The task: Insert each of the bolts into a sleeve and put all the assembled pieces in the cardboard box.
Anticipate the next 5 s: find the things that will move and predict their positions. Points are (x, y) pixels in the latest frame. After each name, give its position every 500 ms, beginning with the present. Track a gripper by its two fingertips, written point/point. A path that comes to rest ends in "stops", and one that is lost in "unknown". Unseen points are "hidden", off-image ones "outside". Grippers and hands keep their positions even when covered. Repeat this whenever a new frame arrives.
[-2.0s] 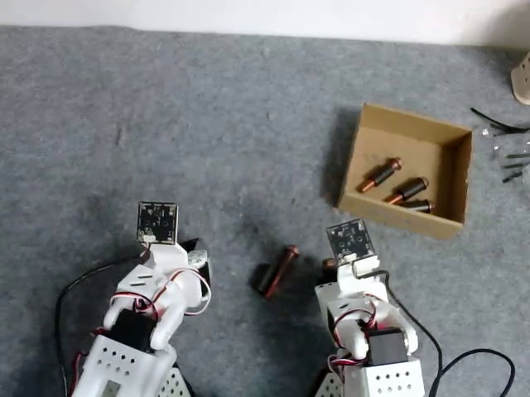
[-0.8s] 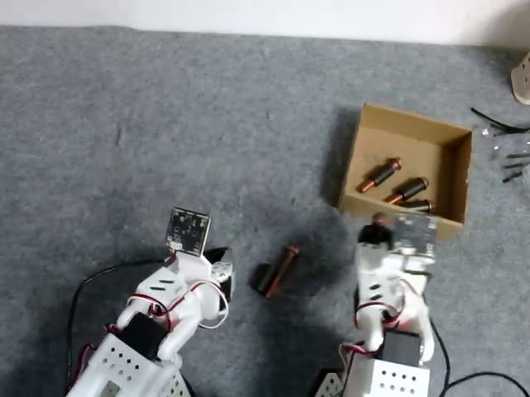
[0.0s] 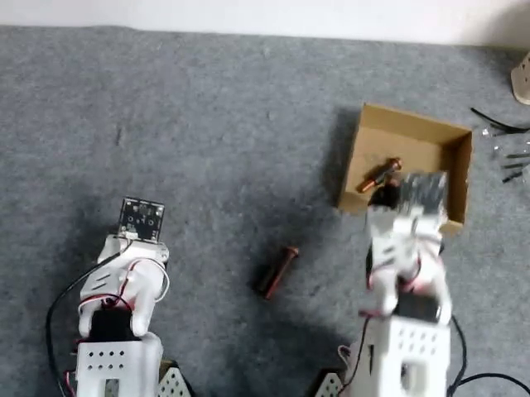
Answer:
copper bolt: (281, 272) (281, 272) (281, 272) (281, 272) (281, 272) hidden hidden hidden (281, 272) (281, 272) (293, 256)
copper bolt with black sleeve: (389, 193) (396, 180) (394, 182) (393, 186) (393, 192) (390, 196) stops
copper bolt with black sleeve: (381, 175) (381, 175) (381, 175) (379, 176) (377, 179) (374, 187) stops
copper bolt with black sleeve: hidden (407, 191) (407, 194) (407, 198) (413, 206) stops
right gripper: (382, 188)/(397, 192) (392, 172)/(405, 179) (387, 173)/(404, 185) (383, 178)/(403, 188) (336, 195)/(358, 195) (269, 255)/(291, 248) (257, 276)/(279, 268) (258, 280)/(280, 275) (263, 275)/(282, 274) (270, 272)/(290, 272) (287, 258)/(307, 261)

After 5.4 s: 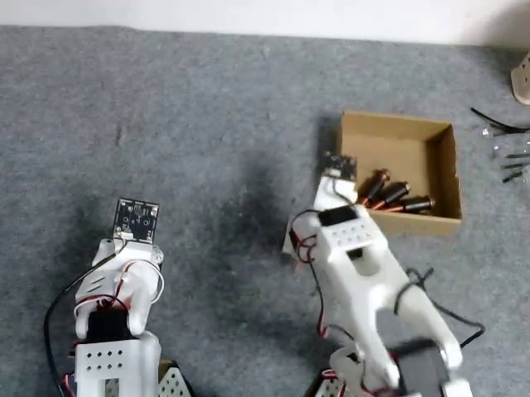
copper bolt: (303, 244) (295, 247) (270, 252) (256, 255) stops
black sleeve: (288, 240) (276, 240) hidden hidden hidden hidden hidden hidden hidden hidden hidden
right gripper: (301, 247)/(321, 251) (298, 250)/(320, 252) (279, 251)/(301, 248) (268, 251)/(289, 246) (269, 253)/(291, 247) (269, 252)/(291, 247) (266, 246)/(288, 241) (267, 241)/(288, 238) (273, 237)/(293, 235) (283, 234)/(302, 233) (305, 233)/(322, 234)

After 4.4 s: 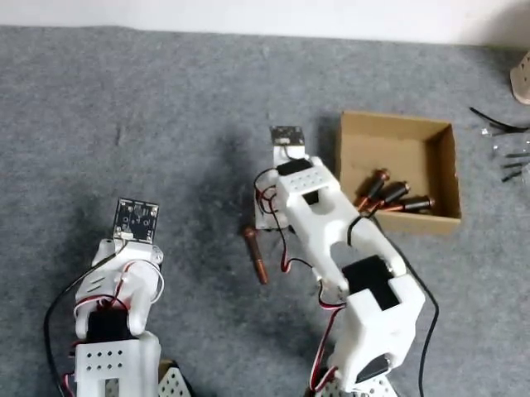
left gripper: (141, 244)/(146, 245) (141, 244)/(146, 245) (141, 244)/(146, 245) (141, 244)/(146, 245) (141, 244)/(146, 245) (141, 244)/(146, 245) (141, 244)/(146, 245) (141, 244)/(146, 245) (141, 244)/(146, 245) (149, 239)/(154, 240) (178, 217)/(183, 218)
right gripper: (277, 234)/(297, 233) (305, 233)/(322, 234) (304, 232)/(321, 235) (304, 232)/(320, 237) (303, 231)/(319, 238) (309, 228)/(323, 236) (314, 227)/(327, 235) (314, 225)/(327, 232) (328, 220)/(341, 228) (357, 225)/(370, 234) (367, 232)/(379, 241)

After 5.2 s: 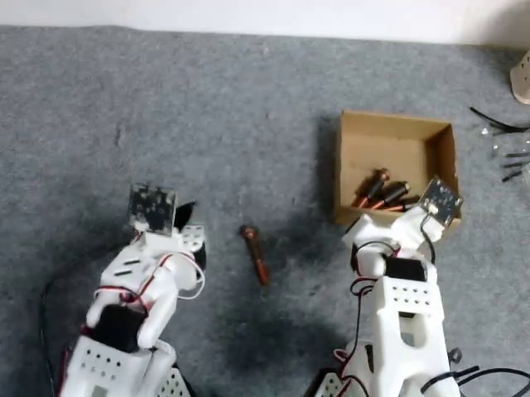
copper bolt: (256, 255) (256, 255) (256, 255) (251, 254) (239, 244) (220, 230) (212, 217) (211, 208) (211, 201) (230, 207) (231, 204)
black sleeve: hidden hidden hidden hidden hidden hidden (319, 208) (310, 200) (273, 233) (265, 242) (265, 242)
left gripper: (195, 202)/(200, 203) (236, 234)/(256, 233) (238, 244)/(261, 240) (238, 240)/(254, 237) (230, 230)/(242, 227) (211, 218)/(223, 215) (204, 201)/(217, 200) (198, 191)/(212, 186) (197, 185)/(211, 179) (217, 192)/(232, 186) (213, 188)/(227, 180)
right gripper: (367, 232)/(379, 241) (367, 231)/(379, 240) (367, 231)/(379, 240) (367, 231)/(379, 240) (364, 228)/(377, 237) (351, 214)/(366, 221) (317, 203)/(332, 206) (300, 194)/(316, 192) (263, 232)/(278, 222) (254, 241)/(269, 230) (254, 241)/(269, 230)

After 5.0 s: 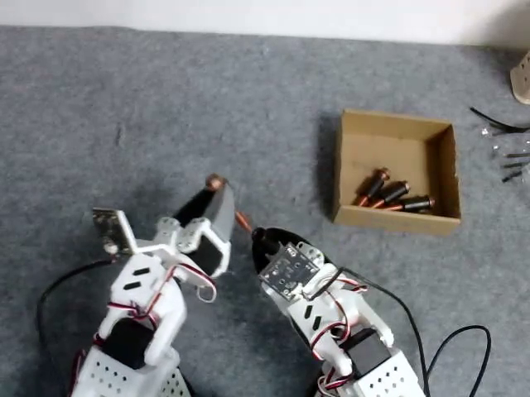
copper bolt: (231, 204) (247, 216) (255, 218) (267, 234) (280, 241) (297, 236) (317, 226) (336, 216) (363, 173) (377, 162) (366, 162)
black sleeve: (265, 242) (267, 244) (271, 240) (276, 242) (282, 242) (297, 234) (317, 224) (337, 213) (359, 174) hidden (371, 162)
left gripper: (213, 188)/(227, 180) (230, 201)/(244, 194) (239, 204)/(253, 198) (254, 218)/(269, 215) (254, 221)/(287, 227) (233, 211)/(268, 220) (204, 197)/(224, 202) (174, 183)/(181, 185) (168, 180)/(172, 181) stops
right gripper: (254, 241)/(269, 230) (254, 243)/(270, 231) (258, 237)/(274, 226) (265, 237)/(281, 224) (271, 234)/(288, 221) (286, 226)/(303, 216) (307, 215)/(324, 211) (327, 205)/(345, 205) (355, 166)/(371, 172) (375, 153)/(387, 168) (369, 155)/(388, 179)

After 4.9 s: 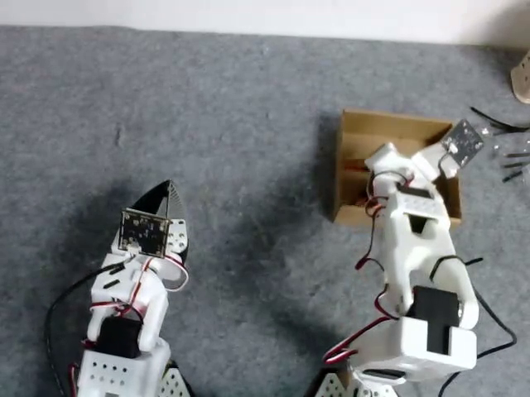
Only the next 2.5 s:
copper bolt: (367, 165) (365, 153) (364, 146) stops
black sleeve: (372, 165) (369, 153) (368, 146) stops
left gripper: (168, 180)/(172, 181) (168, 180)/(172, 181) (169, 183)/(173, 184) (170, 206)/(174, 207) (167, 255)/(172, 256) (164, 271)/(169, 273)
right gripper: (372, 152)/(389, 177) (358, 165)/(381, 185) (350, 180)/(377, 195) (346, 210)/(369, 216) (338, 263)/(352, 272) (340, 282)/(348, 286)

